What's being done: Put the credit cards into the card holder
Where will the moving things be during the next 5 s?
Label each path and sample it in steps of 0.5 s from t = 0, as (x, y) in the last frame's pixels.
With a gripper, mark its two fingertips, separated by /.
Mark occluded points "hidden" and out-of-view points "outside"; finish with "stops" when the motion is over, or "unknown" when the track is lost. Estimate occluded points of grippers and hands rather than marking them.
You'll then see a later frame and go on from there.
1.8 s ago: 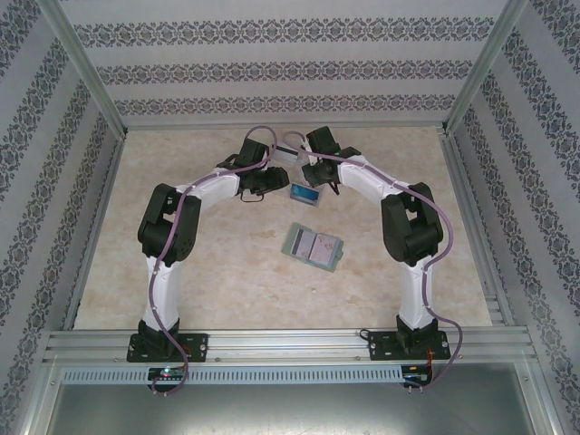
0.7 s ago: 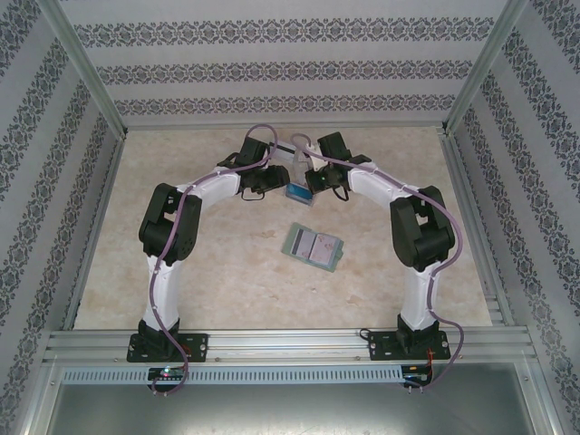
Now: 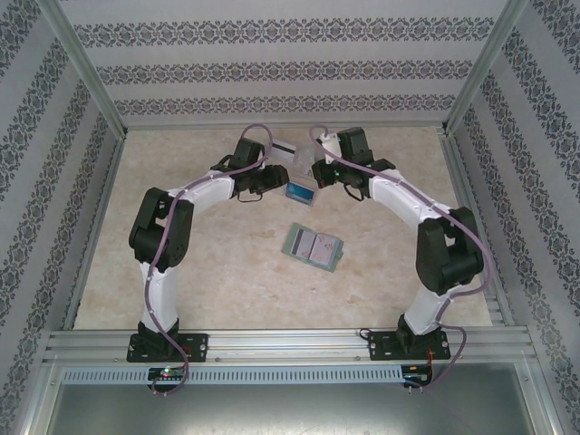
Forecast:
white printed credit card: (314, 164) (316, 206) (313, 212) (307, 209) (306, 204) (307, 196) (311, 204) (318, 232) (320, 244) stops
robot's left gripper: (274, 184)/(286, 179) (276, 202)/(287, 197) (295, 199)/(300, 194) (306, 202)/(308, 200) (308, 196)/(308, 196) (308, 187)/(308, 187) (291, 198)/(298, 193) (274, 233)/(284, 228) (285, 237)/(291, 234) (292, 237)/(293, 237) (291, 240)/(291, 239)
robot's right gripper: (315, 170)/(315, 170) (323, 215)/(323, 215) (320, 220)/(320, 220) (315, 218)/(315, 218) (315, 212)/(315, 212) (313, 194)/(314, 196) (317, 203)/(317, 203) (322, 234)/(322, 234) (327, 241)/(327, 242) stops

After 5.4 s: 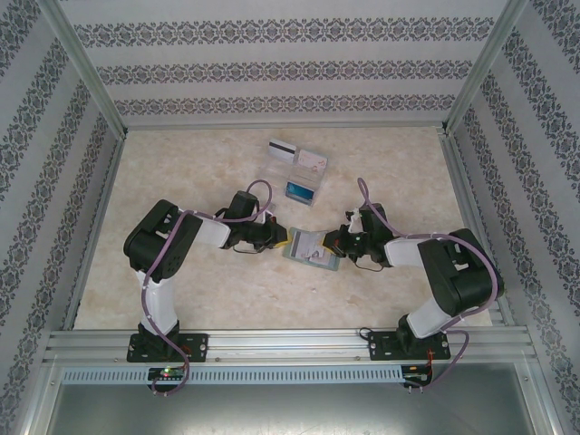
white printed credit card: (316, 247) (313, 248) (309, 247) stops
robot's right gripper: (321, 244)/(321, 244) (318, 249)/(318, 249) (314, 247)/(315, 247) (308, 246)/(309, 246) (302, 242)/(308, 246) (306, 244)/(319, 248) (316, 245)/(329, 249) (328, 245)/(340, 251) (324, 247)/(336, 253) stops

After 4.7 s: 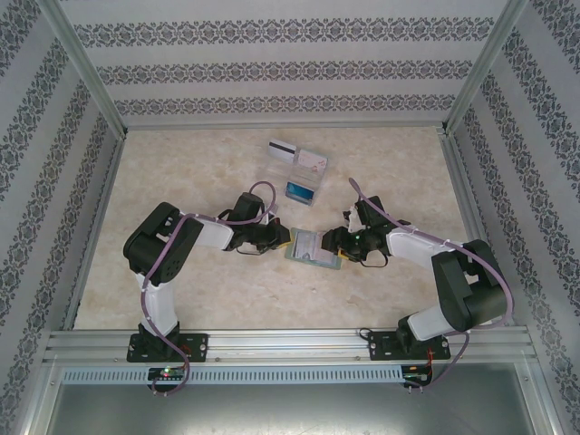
robot's left gripper: (292, 241)/(292, 241) (292, 241)/(292, 241) (293, 241)/(293, 241) (294, 242)/(294, 242) (294, 241)/(294, 241) (285, 243)/(292, 239) (267, 238)/(277, 232) (243, 181)/(255, 173) (248, 180)/(260, 174) (253, 185)/(264, 179) (253, 186)/(264, 180)
robot's right gripper: (322, 247)/(335, 253) (324, 248)/(337, 253) (321, 245)/(333, 250) (317, 241)/(330, 247) (303, 232)/(315, 238) (287, 233)/(299, 238) (316, 178)/(330, 181) (314, 154)/(335, 147) (312, 155)/(333, 144) (309, 162)/(329, 150) (311, 163)/(330, 151)

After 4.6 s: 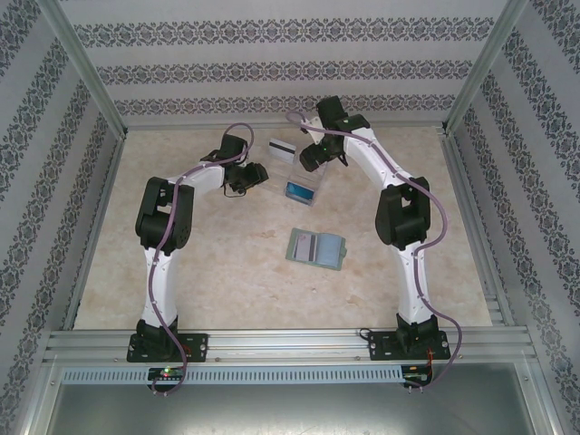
pink floral credit card: (312, 162) (312, 162) (312, 161) (313, 160) (313, 160) (313, 160) (314, 157) (314, 154) (314, 152) (314, 150) (318, 146)
robot's right gripper: (309, 163)/(330, 150) (312, 163)/(330, 151) (316, 157)/(333, 148) (315, 155)/(328, 148) (311, 155)/(330, 144) (311, 160)/(329, 150) (315, 157)/(329, 150) (317, 155)/(327, 150) (320, 151)/(327, 147) stops

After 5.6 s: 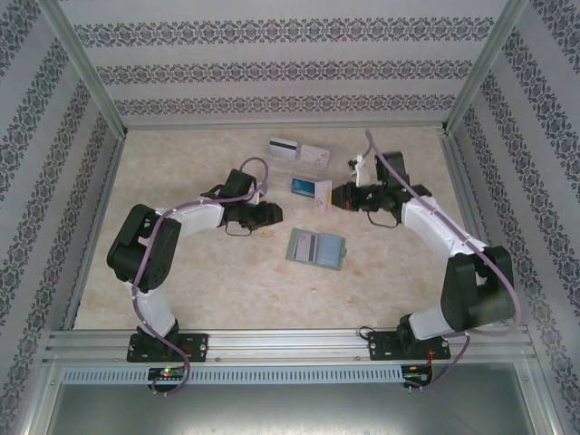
green card holder wallet: (315, 248) (315, 248) (316, 249) (318, 251) (319, 254) (320, 256) (322, 256) (324, 257) (321, 256) (314, 250) (311, 245)
pink floral credit card: (324, 196) (325, 222) (326, 242) (324, 245) (323, 250) (319, 254) (314, 254) (314, 254) (310, 252) (304, 247) (301, 242)
robot's left gripper: (271, 223)/(282, 219) (285, 244)/(295, 242) (288, 245)/(297, 242) (292, 247)/(300, 245) (293, 249)/(298, 247) (294, 249)/(298, 248) (297, 250)/(298, 249) (300, 252)/(300, 252) (292, 248)/(292, 248) (289, 241)/(289, 241) (289, 239)/(289, 239)
robot's right gripper: (328, 198)/(329, 199) (333, 242)/(334, 242) (330, 241)/(331, 241) (330, 246)/(330, 246) (329, 251)/(330, 252) (326, 255)/(326, 256) (316, 255)/(317, 255) (327, 246)/(338, 251) (351, 257)/(358, 260) (338, 254)/(348, 255) (336, 250)/(344, 250)

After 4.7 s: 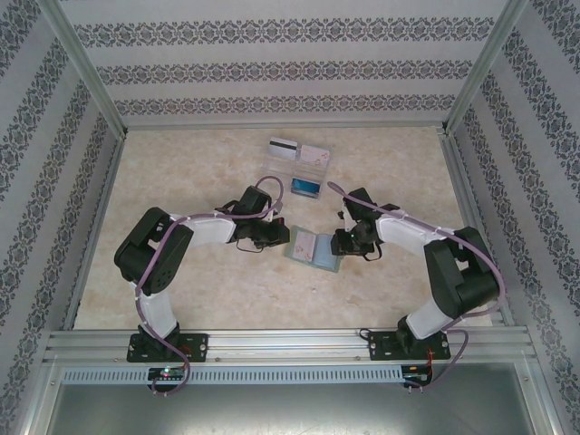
green card holder wallet: (314, 248) (309, 243) (308, 241) (308, 241) (305, 239) (300, 235) (294, 234) (288, 233) (281, 231) (277, 225) (267, 236)
pink floral credit card: (304, 246) (299, 240) (297, 238) (297, 238) (294, 237) (289, 236) (286, 235) (282, 235) (278, 231) hidden (255, 232)
robot's left gripper: (290, 240)/(290, 240) (286, 237)/(286, 237) (283, 234)/(284, 234) (283, 234)/(283, 234) (283, 234)/(283, 234) (274, 234)/(274, 234) (271, 235)/(271, 235) (269, 234)/(269, 234) (269, 227)/(269, 227) (273, 217)/(273, 217) (296, 232)/(296, 232)
robot's right gripper: (336, 251)/(346, 252) (335, 253)/(343, 253) (332, 255)/(341, 255) (334, 247)/(343, 246) (334, 244)/(336, 244) (329, 229)/(330, 229) (323, 224)/(324, 224) (312, 221)/(312, 221) (291, 220)/(291, 220) (284, 216)/(284, 216) (298, 233)/(299, 233)

